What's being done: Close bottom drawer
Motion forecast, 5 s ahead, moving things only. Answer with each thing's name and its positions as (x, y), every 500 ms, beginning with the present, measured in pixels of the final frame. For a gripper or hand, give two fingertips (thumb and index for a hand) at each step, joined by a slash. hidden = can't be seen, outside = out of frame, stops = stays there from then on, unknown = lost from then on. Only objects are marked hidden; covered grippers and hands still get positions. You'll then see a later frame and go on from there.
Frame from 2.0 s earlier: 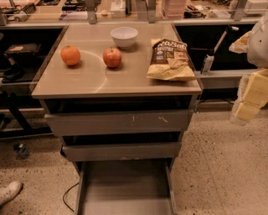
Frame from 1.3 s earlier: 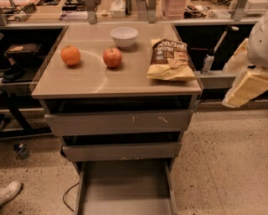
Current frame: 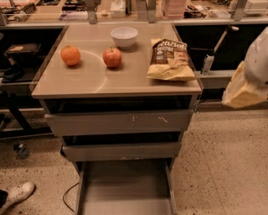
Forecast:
robot gripper with yellow fingers: (224, 94)/(224, 103) (215, 128)/(214, 136) (211, 144)/(210, 152) (207, 153)/(206, 161) (191, 174)/(190, 181) (180, 193)/(178, 200) outside outside outside outside outside

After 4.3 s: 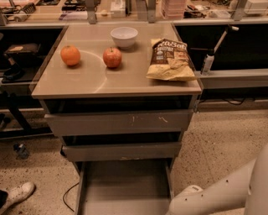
gray cabinet drawer: (126, 190) (126, 190) (126, 190) (126, 190) (126, 190) (126, 190) (125, 189) (125, 187) (125, 186) (125, 182) (124, 180)
robot gripper with yellow fingers: outside outside outside outside outside outside outside outside (154, 212)/(152, 213) (153, 207)/(153, 212) (153, 202)/(153, 208)

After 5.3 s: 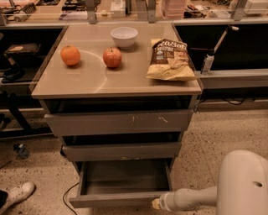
gray cabinet drawer: (124, 179) (124, 176) (124, 173) (124, 170) (124, 168) stops
robot gripper with yellow fingers: (153, 201)/(153, 206) (153, 193)/(153, 198) (153, 186)/(153, 191) (153, 179)/(153, 184) (153, 174)/(153, 179) (152, 169)/(152, 175) (151, 166)/(152, 172) (152, 168)/(152, 173) (154, 173)/(154, 179) (155, 176)/(156, 181) (154, 173)/(155, 178)
human hand: outside outside outside (3, 150)/(16, 141) (4, 150)/(16, 142) (3, 153)/(15, 145) (1, 160)/(10, 153) (1, 177)/(10, 169) (1, 161)/(8, 154) (1, 149)/(6, 143) (0, 141)/(5, 139)

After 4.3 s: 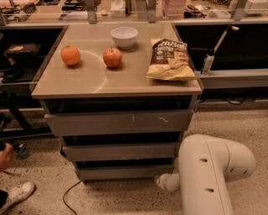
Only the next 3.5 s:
robot gripper with yellow fingers: (155, 177)/(156, 182) (155, 174)/(155, 179) (154, 171)/(154, 177) (153, 169)/(154, 174) (153, 168)/(153, 174) (153, 167)/(153, 173) (152, 167)/(153, 173) (165, 175)/(165, 181)
human hand: (1, 151)/(7, 144) (1, 144)/(5, 140) (0, 136)/(3, 137) (0, 131)/(2, 134) outside outside outside outside

